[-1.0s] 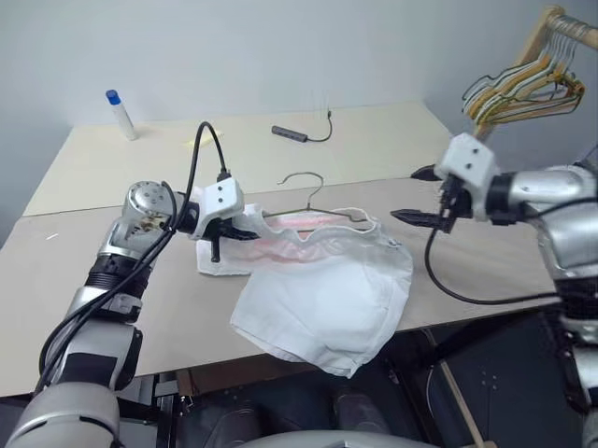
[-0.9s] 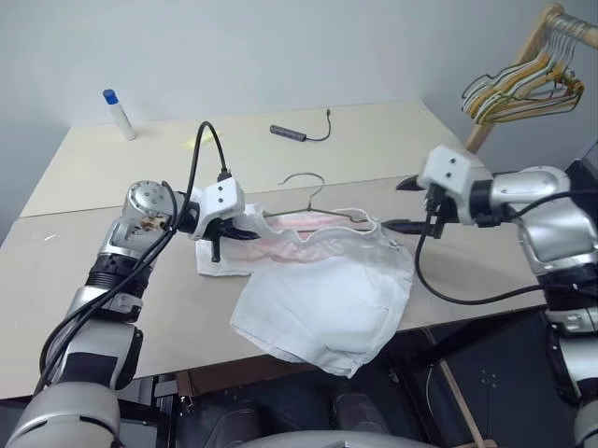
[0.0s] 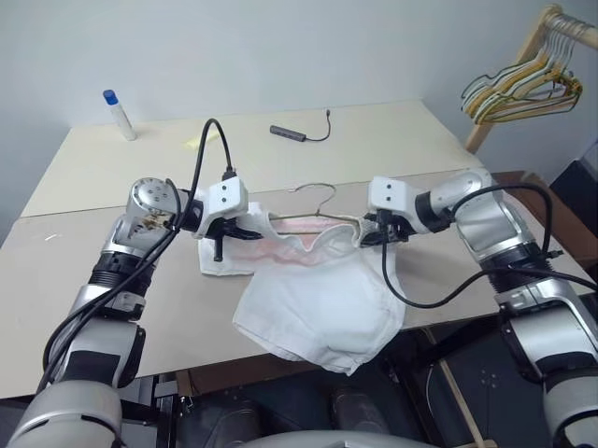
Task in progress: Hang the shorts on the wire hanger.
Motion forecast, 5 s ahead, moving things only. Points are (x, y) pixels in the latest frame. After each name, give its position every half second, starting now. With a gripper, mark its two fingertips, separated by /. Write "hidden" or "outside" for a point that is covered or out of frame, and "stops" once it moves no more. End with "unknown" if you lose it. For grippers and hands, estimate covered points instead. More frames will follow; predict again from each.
white shorts: (315, 282) (313, 283) (320, 278) (408, 257) (481, 232) (520, 231) (540, 247) (548, 258) (553, 263) (547, 265) (541, 267)
wire hanger: (315, 219) (315, 212) (365, 204) (491, 188) (562, 170) hidden hidden hidden hidden hidden hidden
left gripper: (261, 233)/(263, 237) (263, 233)/(265, 238) (249, 147)/(264, 185) (278, 101)/(306, 135) (288, 80)/(322, 114) (292, 80)/(325, 115) (295, 84)/(327, 119) (296, 86)/(328, 123) (296, 87)/(327, 127) (293, 89)/(324, 132) (270, 130)/(296, 170)
right gripper: (358, 237)/(359, 243) (361, 245)/(362, 250) (387, 271)/(387, 275) (470, 253)/(470, 258) (535, 215)/(536, 219) (560, 188)/(562, 191) outside outside outside outside (546, 69)/(485, 88)

